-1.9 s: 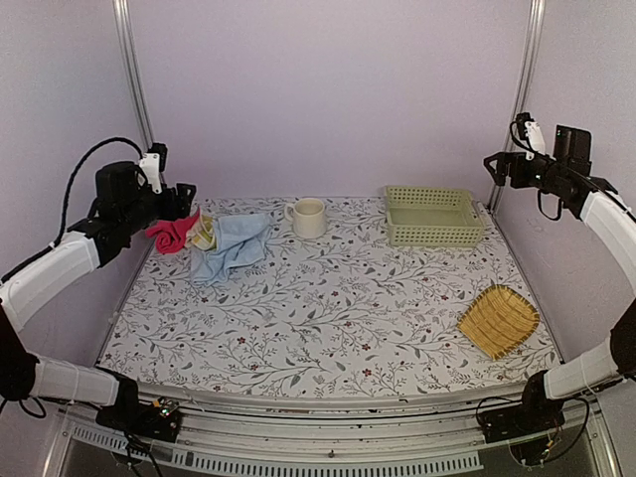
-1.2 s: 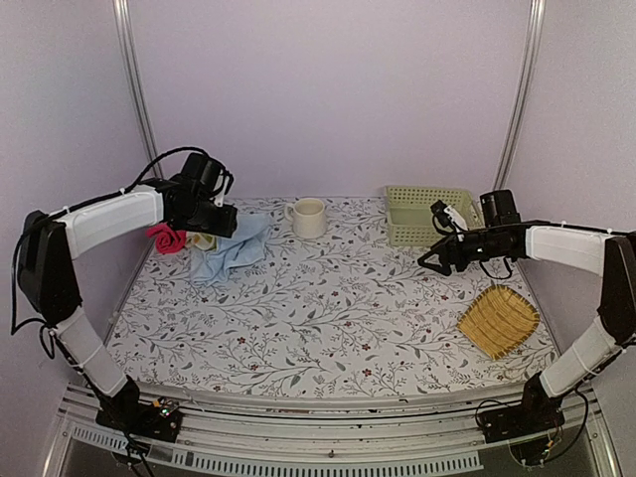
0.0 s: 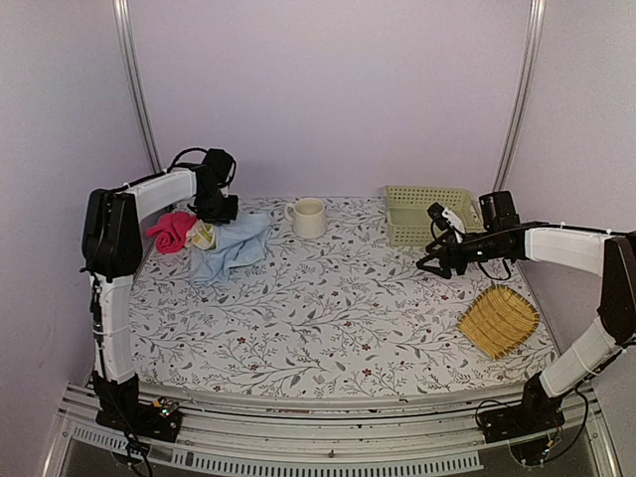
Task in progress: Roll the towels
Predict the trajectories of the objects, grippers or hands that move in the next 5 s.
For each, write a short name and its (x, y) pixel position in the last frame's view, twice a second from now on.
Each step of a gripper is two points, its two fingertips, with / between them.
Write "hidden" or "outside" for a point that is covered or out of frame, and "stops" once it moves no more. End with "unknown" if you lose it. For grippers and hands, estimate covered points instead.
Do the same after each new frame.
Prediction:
light blue towel: (230, 246) (230, 246) (231, 246) (236, 204) (241, 161) (310, 189) (331, 297) (331, 303) (326, 300) (324, 298) (330, 290)
robot's left gripper: (222, 221)/(227, 221) (217, 220)/(228, 220) (222, 219)/(230, 219) (230, 223)/(230, 223) (237, 133)/(237, 133) (320, 112)/(320, 112) (368, 284)/(370, 286) (310, 242)/(330, 254) (241, 262)/(258, 259) (245, 251)/(259, 247) (261, 248)/(261, 248)
robot's right gripper: (417, 265)/(426, 250) (418, 269)/(425, 255) (417, 272)/(424, 258) (417, 272)/(424, 259) (417, 271)/(423, 259) (419, 251)/(426, 241) (422, 250)/(427, 238) (405, 274)/(406, 258) (345, 346)/(343, 320) (349, 336)/(350, 326) (364, 300)/(364, 299)

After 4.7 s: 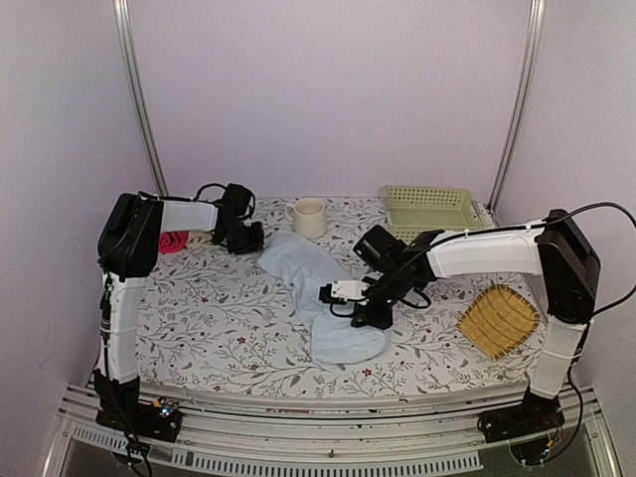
light blue towel: (324, 297) (335, 283) (346, 268) (360, 280) (362, 283) (362, 283) (364, 283) (363, 281) (358, 275) (346, 239) (326, 273)
robot's left gripper: (256, 248)/(260, 247) (251, 222)/(251, 222) (210, 211)/(210, 211) (231, 234)/(245, 230) (245, 250)/(258, 248) (244, 258)/(258, 256) (246, 258)/(262, 255) (259, 261)/(265, 260) (258, 224)/(258, 224) (198, 155)/(198, 155) (117, 148)/(117, 148)
robot's right gripper: (354, 324)/(355, 322) (383, 244)/(383, 242) (440, 259)/(443, 245) (431, 261)/(434, 245) (389, 313)/(392, 298) (376, 318)/(380, 307) (376, 320)/(380, 308) (379, 313)/(380, 310) (400, 246)/(401, 245) (465, 158)/(465, 157) (496, 177)/(496, 175)

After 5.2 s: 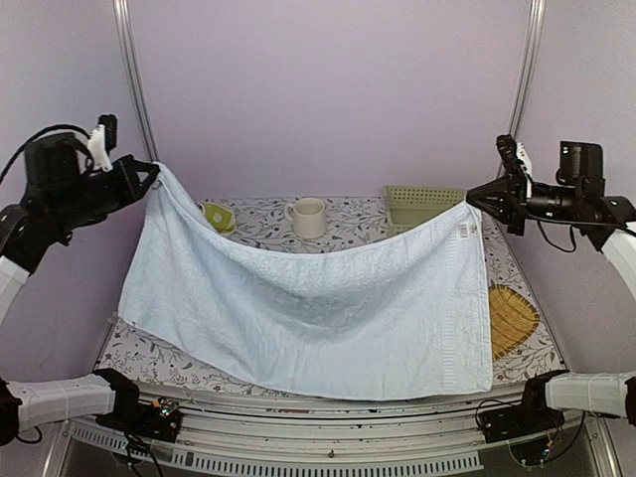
light blue towel: (314, 306) (332, 326) (332, 326) (332, 326) (332, 326) (331, 326) (331, 326) (331, 326) (331, 326) (324, 329) (320, 331)
robot's left gripper: (159, 171)/(159, 171) (191, 248)/(207, 242) (210, 280)/(214, 279) (214, 336)/(214, 336) (190, 367)/(190, 367) (191, 291)/(201, 285) (218, 272)/(220, 270) (214, 280)/(218, 277) (211, 296)/(211, 296) (200, 328)/(200, 328) (179, 316)/(181, 315)
robot's right gripper: (467, 197)/(467, 196) (429, 214)/(438, 209) (433, 273)/(438, 261) (427, 318)/(429, 307) (426, 321)/(427, 310) (417, 303)/(419, 293) (417, 274)/(424, 267) (416, 277)/(423, 271) (421, 273)/(428, 267) stops

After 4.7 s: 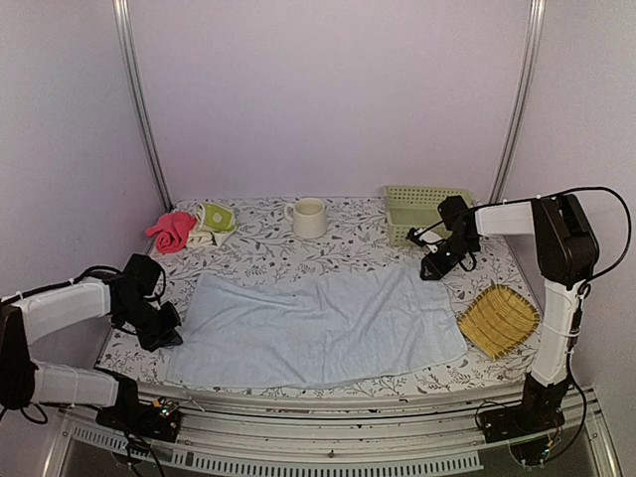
robot's left gripper: (181, 341)/(181, 341) (194, 289)/(195, 288) (209, 264)/(209, 264) (197, 276)/(197, 276) (182, 277)/(182, 277) (176, 256)/(176, 256) (195, 287)/(195, 287) (178, 278)/(178, 278) (184, 255)/(184, 255) (214, 318)/(214, 318) (218, 313)/(218, 313)
robot's right gripper: (423, 277)/(431, 271) (423, 276)/(431, 270) (422, 266)/(430, 259) (422, 273)/(430, 266) (422, 266)/(430, 260) (417, 259)/(425, 252) (418, 292)/(424, 283) (417, 295)/(422, 286) (419, 301)/(424, 292) (438, 339)/(439, 330) (448, 300)/(448, 299)

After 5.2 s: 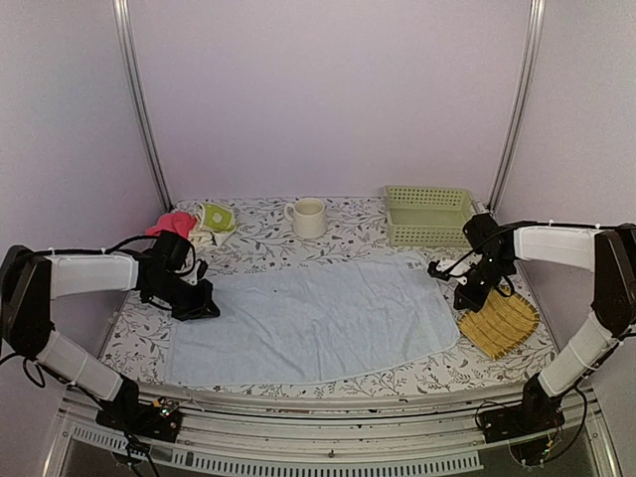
robot's left gripper: (219, 314)/(219, 314) (218, 314)/(218, 314) (205, 290)/(215, 287) (176, 269)/(188, 262) (173, 271)/(182, 265) (172, 275)/(181, 269) (170, 275)/(179, 269) (170, 275)/(179, 270) (170, 276)/(179, 270) (160, 281)/(179, 269) (172, 286)/(182, 279)
robot's right gripper: (456, 306)/(457, 306) (470, 319)/(470, 318) (448, 274)/(451, 270) (428, 250)/(433, 248) (418, 255)/(424, 251) (423, 257)/(425, 256) (432, 266)/(437, 263) (425, 250)/(432, 248) (420, 258)/(427, 256) stops

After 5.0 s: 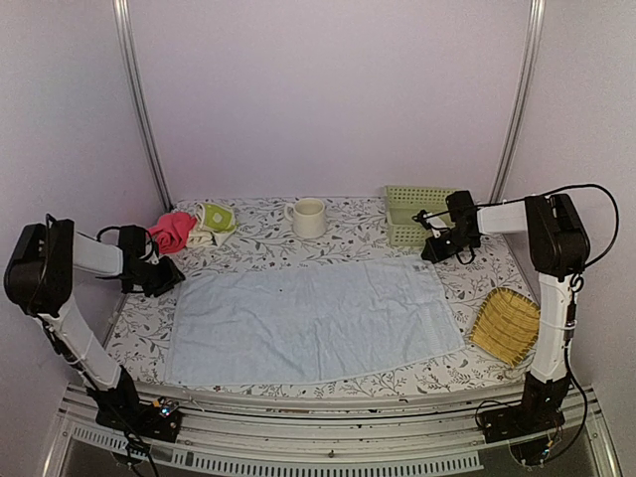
light blue towel: (314, 323) (314, 323) (314, 323) (314, 323) (314, 322) (313, 312) (310, 298) (309, 295) (308, 301) (308, 307) (309, 316)
robot's left gripper: (172, 285)/(183, 277) (179, 276)/(187, 272) (182, 278)/(188, 276) (182, 279)/(187, 277) (184, 278)/(184, 278) (179, 257)/(179, 257) (168, 235)/(168, 235) (168, 244)/(168, 244) (164, 259)/(164, 259) (162, 273)/(162, 273) (161, 289)/(161, 289)
robot's right gripper: (424, 256)/(425, 256) (424, 256)/(425, 256) (423, 257)/(425, 256) (423, 257)/(425, 256) (422, 251)/(423, 251) (432, 236)/(433, 235) (431, 220)/(431, 219) (432, 226)/(433, 226) (440, 236)/(441, 236) (449, 248)/(449, 247) (449, 272)/(450, 272)

